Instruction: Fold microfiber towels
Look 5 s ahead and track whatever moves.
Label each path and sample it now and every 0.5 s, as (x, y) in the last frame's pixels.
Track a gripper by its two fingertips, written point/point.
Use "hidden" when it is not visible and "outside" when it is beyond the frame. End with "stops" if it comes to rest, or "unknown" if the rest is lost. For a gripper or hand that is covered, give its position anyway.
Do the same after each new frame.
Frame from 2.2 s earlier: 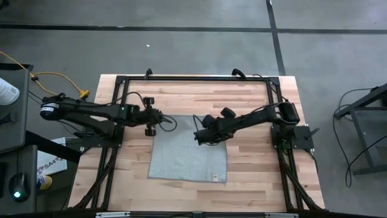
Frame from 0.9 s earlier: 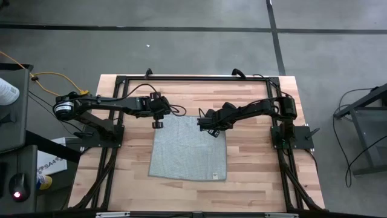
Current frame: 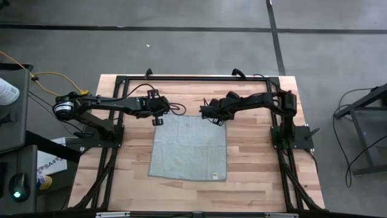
robot's left gripper: (162, 102)/(162, 106) (162, 102)/(163, 107) (162, 119)/(162, 124) (158, 134)/(157, 139) (156, 139)/(155, 144) stops
robot's right gripper: (226, 108)/(228, 103) (223, 103)/(226, 99) (221, 125)/(222, 120) (220, 141)/(221, 136) (220, 143)/(220, 138) (219, 145)/(220, 140) (221, 147)/(221, 142) (222, 149)/(222, 144) stops

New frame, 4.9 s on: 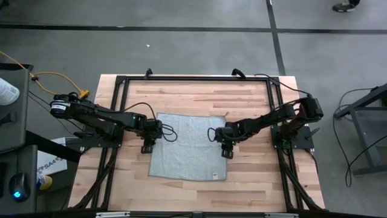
light blue microfiber towel: (189, 147) (189, 147) (189, 148) (189, 148) (190, 146) (192, 143) (193, 141) (193, 141) (192, 147) (192, 152) (192, 171)
robot's left gripper: (156, 139)/(155, 143) (155, 139)/(155, 144) (155, 141)/(154, 145) (155, 143)/(155, 143) (154, 143)/(154, 143) (156, 137)/(156, 137) (155, 132)/(155, 132) (156, 126)/(156, 126) (153, 134)/(153, 134) (151, 142)/(151, 142) (148, 161)/(148, 161)
robot's right gripper: (222, 149)/(223, 144) (224, 150)/(225, 145) (225, 148)/(226, 144) (225, 146)/(225, 145) (226, 144)/(226, 144) (228, 140)/(228, 140) (230, 135)/(230, 135) (231, 138)/(231, 138) (226, 145)/(226, 145) (227, 152)/(227, 152) (229, 174)/(229, 174)

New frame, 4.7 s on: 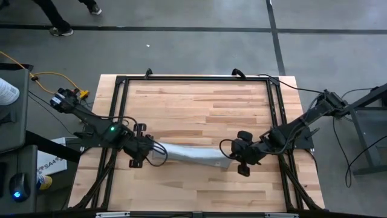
light blue microfiber towel: (192, 154) (191, 182) (194, 150) (193, 149) (192, 163) (191, 170) (192, 167) (191, 165) (191, 163) stops
robot's left gripper: (149, 148)/(149, 148) (149, 160)/(149, 160) (152, 146)/(152, 146) (154, 149)/(154, 149) (149, 169)/(149, 169) (150, 154)/(150, 154) (153, 150)/(153, 150) (153, 148)/(153, 148) (154, 145)/(154, 145) (156, 140)/(156, 140) (158, 139)/(158, 139)
robot's right gripper: (229, 158)/(229, 158) (230, 171)/(230, 171) (231, 149)/(231, 149) (228, 155)/(228, 155) (229, 175)/(229, 175) (228, 160)/(228, 160) (227, 153)/(227, 153) (225, 150)/(225, 150) (224, 148)/(224, 148) stops

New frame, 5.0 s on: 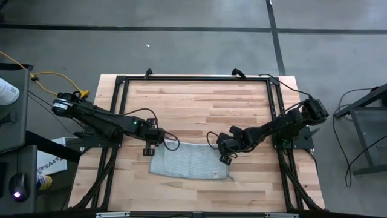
robot's left gripper: (158, 139)/(158, 139) (159, 139)/(159, 139) (155, 139)/(155, 139) (155, 137)/(155, 138) (155, 135)/(155, 138) (156, 132)/(155, 136) (157, 133)/(157, 136) (156, 144)/(156, 148) (159, 148)/(158, 152) (159, 151)/(158, 155) (160, 152)/(159, 156)
robot's right gripper: (222, 147)/(222, 147) (222, 145)/(222, 145) (222, 140)/(222, 140) (224, 139)/(224, 139) (223, 139)/(224, 136) (222, 135)/(225, 131) (218, 142)/(220, 138) (218, 153)/(220, 150) (216, 156)/(218, 153) (217, 156)/(217, 156) (216, 160)/(216, 160)

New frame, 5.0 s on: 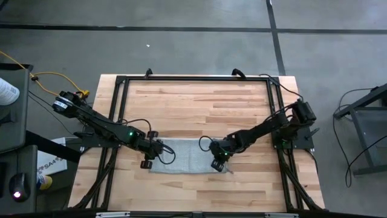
light blue microfiber towel: (189, 156) (189, 153) (187, 147) (188, 144) (189, 141) (189, 140) (190, 140) (190, 140) (190, 142) (194, 142) (195, 143)
robot's left gripper: (160, 152)/(159, 156) (160, 152)/(159, 156) (161, 152)/(160, 155) (164, 154)/(164, 158) (169, 157)/(168, 160) (178, 162)/(176, 165) (183, 163)/(182, 166) (184, 163)/(183, 167) (187, 168)/(185, 172) (195, 169)/(193, 172) (202, 169)/(200, 173)
robot's right gripper: (216, 160)/(216, 160) (218, 151)/(218, 151) (216, 138)/(216, 138) (213, 128)/(213, 128) (212, 124)/(212, 124) (206, 120)/(206, 120) (208, 121)/(208, 121) (211, 121)/(211, 121) (211, 120)/(211, 120) (209, 116)/(209, 116) (209, 118)/(209, 118)

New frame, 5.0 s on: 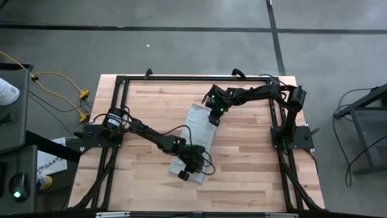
robot's left gripper: (202, 169)/(200, 173) (195, 164)/(193, 167) (185, 166)/(183, 169) (189, 169)/(187, 172) (190, 168)/(188, 172) (186, 168)/(184, 172) (191, 170)/(189, 173) (187, 170)/(185, 174) (187, 170)/(185, 173) (186, 169)/(184, 172) (182, 157)/(180, 161)
robot's right gripper: (209, 118)/(209, 118) (209, 121)/(209, 121) (212, 131)/(212, 131) (210, 126)/(210, 126) (209, 125)/(209, 125) (207, 129)/(207, 129) (208, 129)/(208, 129) (210, 126)/(210, 126) (211, 123)/(211, 123) (212, 122)/(212, 122) (210, 115)/(210, 115)

